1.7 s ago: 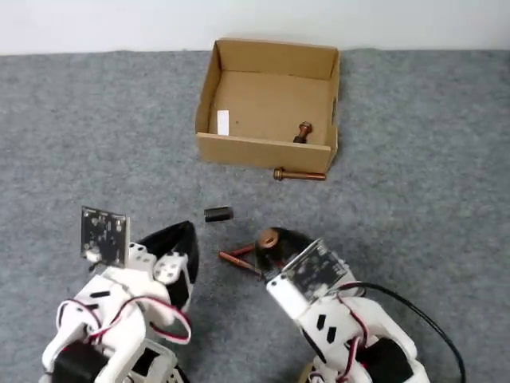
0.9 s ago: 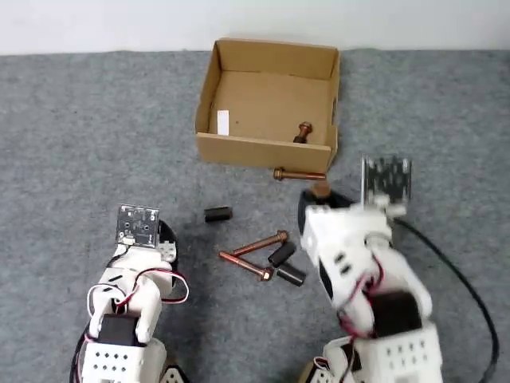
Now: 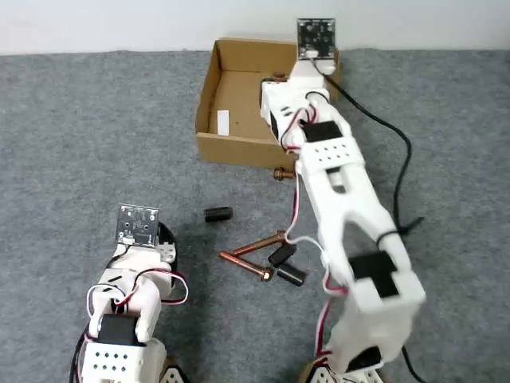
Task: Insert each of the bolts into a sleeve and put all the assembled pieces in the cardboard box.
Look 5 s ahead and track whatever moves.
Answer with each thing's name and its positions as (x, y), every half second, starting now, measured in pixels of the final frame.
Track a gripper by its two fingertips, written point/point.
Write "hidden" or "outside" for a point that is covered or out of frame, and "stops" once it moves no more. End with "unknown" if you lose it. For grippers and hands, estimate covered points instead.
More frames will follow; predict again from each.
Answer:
copper bolt: (280, 87) hidden hidden hidden (287, 134) stops
left gripper: (158, 223)/(163, 224) (148, 223)/(153, 225) (139, 224)/(143, 226) (129, 225)/(134, 227) (126, 226)/(131, 227) (126, 226)/(131, 227) (126, 226)/(131, 227) (126, 226)/(131, 227) (129, 225)/(134, 226) (134, 224)/(139, 226) (138, 224)/(143, 225)
right gripper: (269, 83)/(288, 83) (272, 101)/(293, 99) (275, 119)/(298, 116) (260, 138)/(282, 128) (223, 185)/(239, 169) (216, 211)/(226, 192) (214, 224)/(220, 204) (216, 219)/(220, 205) (227, 206)/(236, 194) (287, 216)/(299, 212) (346, 227)/(361, 230)

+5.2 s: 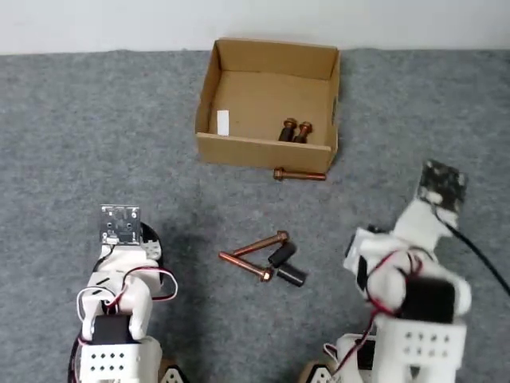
copper bolt: (260, 244) (260, 244) (260, 244) (260, 244) (260, 244) (260, 244) (260, 244) hidden (227, 231) (214, 224) (206, 223)
black sleeve: hidden hidden (393, 259) (392, 258) (393, 258) (393, 258) (393, 258) (388, 256) (365, 254) (323, 251) (279, 253)
left gripper: (140, 223)/(145, 225) (177, 223)/(183, 228) (214, 223)/(221, 231) (241, 219)/(251, 233) (260, 222)/(271, 241) (271, 228)/(282, 245) (274, 226)/(282, 240) (266, 217)/(272, 227) (240, 213)/(250, 222) (211, 211)/(227, 217) (189, 211)/(210, 215)
right gripper: (370, 231)/(386, 237) (374, 242)/(391, 250) (378, 253)/(397, 263) (380, 257)/(399, 268) (380, 256)/(399, 267) (380, 256)/(399, 267) (380, 256)/(399, 267) (375, 255)/(395, 266) (351, 256)/(373, 263) (310, 258)/(332, 258) (269, 262)/(290, 253)

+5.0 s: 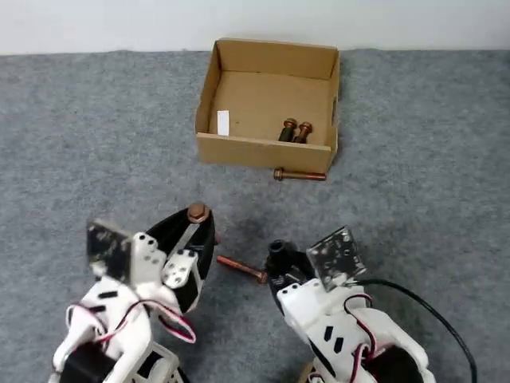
copper bolt: (206, 223) (211, 224) (222, 239) (236, 252) (244, 259) (265, 249) (306, 203) (299, 141) (288, 103) (293, 119) (294, 132)
black sleeve: (279, 253) (245, 264) (245, 264) (246, 264) (249, 264) (267, 251) (306, 207) (298, 144) (284, 100) hidden hidden
left gripper: (189, 211)/(210, 215) (190, 213)/(214, 215) (202, 225)/(224, 230) (220, 238)/(241, 244) (222, 235)/(251, 246) (197, 227)/(212, 235) (160, 224)/(166, 226) (157, 233)/(163, 235) stops
right gripper: (269, 262)/(290, 253) (238, 273)/(255, 259) (237, 273)/(254, 259) (239, 272)/(254, 254) (241, 271)/(257, 253) (255, 255)/(275, 241) (293, 208)/(317, 205) (285, 150)/(308, 148) (275, 113)/(297, 112) (281, 127)/(302, 125) (283, 141)/(305, 140)

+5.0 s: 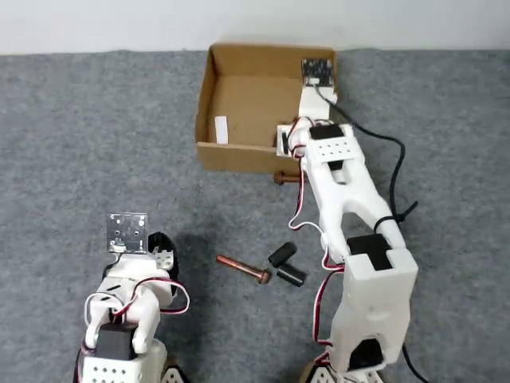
black sleeve: (279, 140) (252, 137) (245, 137) stops
black sleeve: (281, 254) (281, 254) (281, 254) (281, 254) (280, 254) (279, 248) (279, 238) (279, 231) hidden (398, 261) (402, 260)
right gripper: (283, 141)/(305, 140) (281, 148)/(306, 145) (273, 199)/(298, 195) (269, 230)/(297, 235) (272, 248)/(294, 257) (273, 244)/(292, 253) (274, 232)/(292, 240) (301, 227)/(318, 236) (367, 234)/(383, 245) (384, 253)/(404, 267) (389, 251)/(408, 266)

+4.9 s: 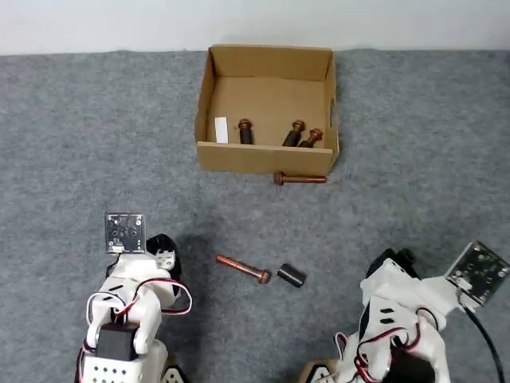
copper bolt: (244, 269) (244, 269) (244, 269) (244, 269) (244, 269) (244, 269) (244, 269) hidden hidden hidden (198, 199)
black sleeve: (402, 260) (402, 260) (402, 260) (402, 260) (401, 260) (401, 260) (401, 260) (401, 260) (401, 260) (369, 257) (338, 254)
left gripper: (160, 235)/(166, 236) (161, 232)/(167, 235) (170, 222)/(176, 224) (194, 231)/(196, 243) (221, 245)/(219, 266) (248, 256)/(244, 276) (256, 266)/(250, 285) (262, 267)/(259, 278) (272, 239)/(269, 250) (230, 215)/(239, 222) (188, 191)/(208, 195)
right gripper: (389, 251)/(408, 266) (389, 251)/(408, 266) (389, 251)/(408, 266) (389, 251)/(408, 266) (389, 251)/(408, 266) (388, 252)/(407, 266) (388, 252)/(407, 266) (388, 252)/(407, 266) (388, 252)/(407, 266) (356, 253)/(377, 263) (324, 253)/(347, 259)

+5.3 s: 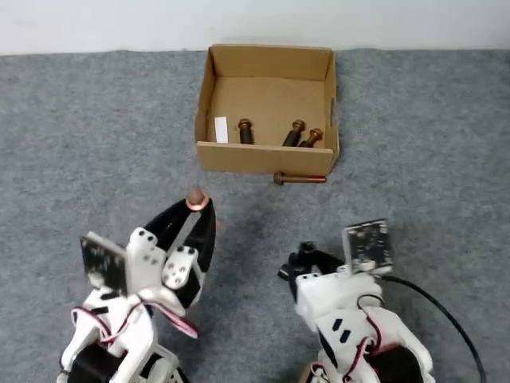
copper bolt: (205, 211) (224, 222) (241, 233) (250, 244) (255, 260) (261, 270) (303, 244) (301, 189) (273, 116) (270, 126) hidden
black sleeve: (307, 254) (282, 258) (263, 261) (263, 262) (262, 266) (262, 273) (302, 248) (300, 192) (273, 118) hidden hidden
left gripper: (187, 201)/(210, 202) (204, 212)/(229, 212) (220, 222)/(245, 223) (233, 233)/(256, 237) (239, 250)/(262, 259) (239, 260)/(264, 279) (181, 238)/(189, 244) (160, 241)/(166, 243) stops
right gripper: (294, 257)/(317, 254) (270, 262)/(291, 253) (251, 267)/(271, 253) (253, 269)/(272, 253) (252, 271)/(271, 256) (250, 275)/(270, 259) (290, 244)/(314, 240) (287, 189)/(313, 185) (260, 118)/(284, 115) (260, 133)/(281, 130) (260, 145)/(284, 141)

